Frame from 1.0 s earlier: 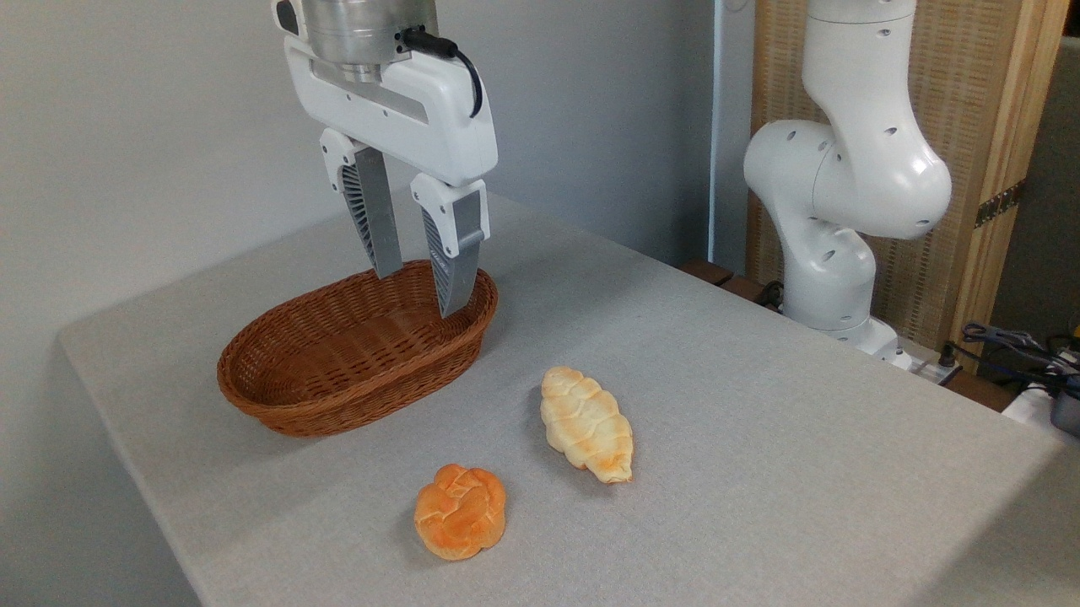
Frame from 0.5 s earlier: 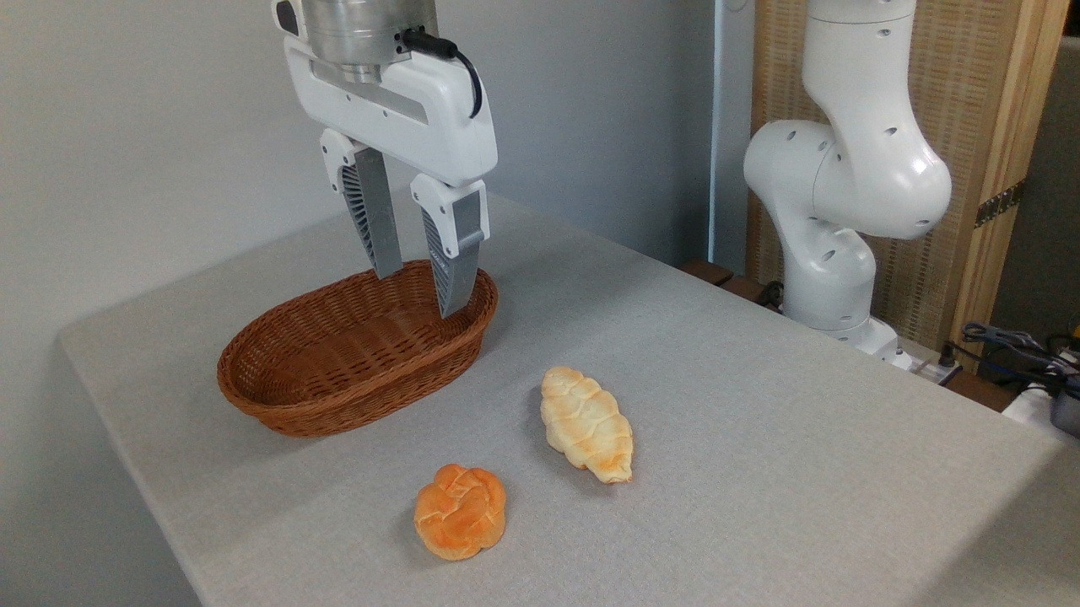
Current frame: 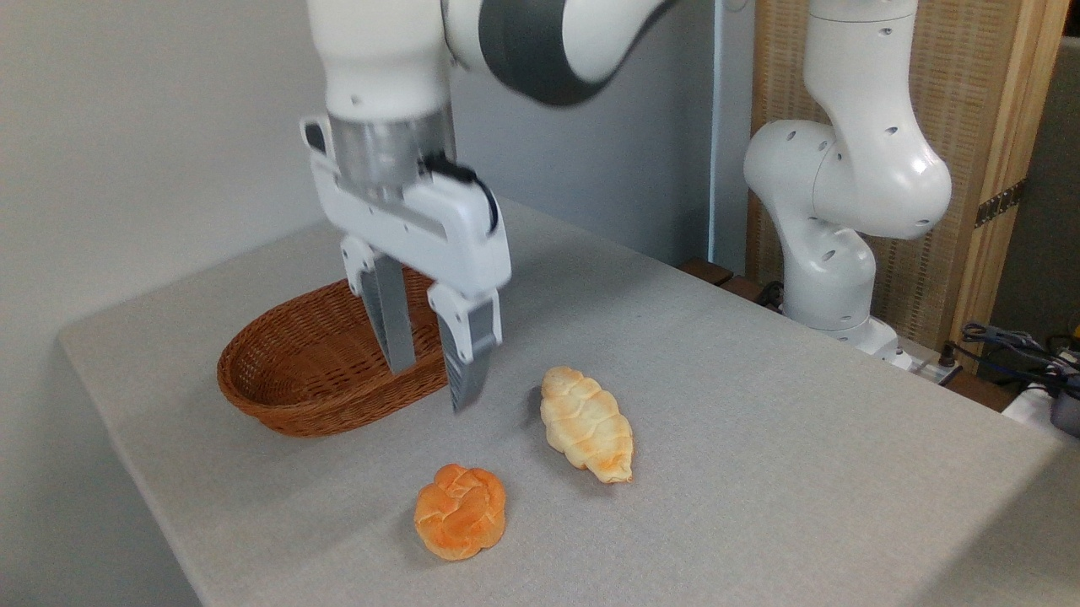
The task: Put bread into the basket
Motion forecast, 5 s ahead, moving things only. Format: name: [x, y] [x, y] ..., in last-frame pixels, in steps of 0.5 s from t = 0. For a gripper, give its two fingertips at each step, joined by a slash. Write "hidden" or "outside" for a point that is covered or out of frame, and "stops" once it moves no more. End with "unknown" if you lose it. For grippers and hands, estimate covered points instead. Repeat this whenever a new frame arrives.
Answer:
round orange bread roll: [461, 513] [461, 513] [449, 504] [405, 424] [361, 344] [328, 339] [310, 338] [341, 353] [348, 369] stops
robot gripper: [398, 374]/[459, 413] [444, 486]/[503, 526] [430, 499]/[479, 541] [391, 417]/[427, 448] [351, 336]/[375, 354] [322, 335]/[344, 353] [296, 331]/[319, 353] [285, 317]/[319, 356] [293, 307]/[336, 350] [333, 298]/[382, 339] [372, 289]/[427, 328]

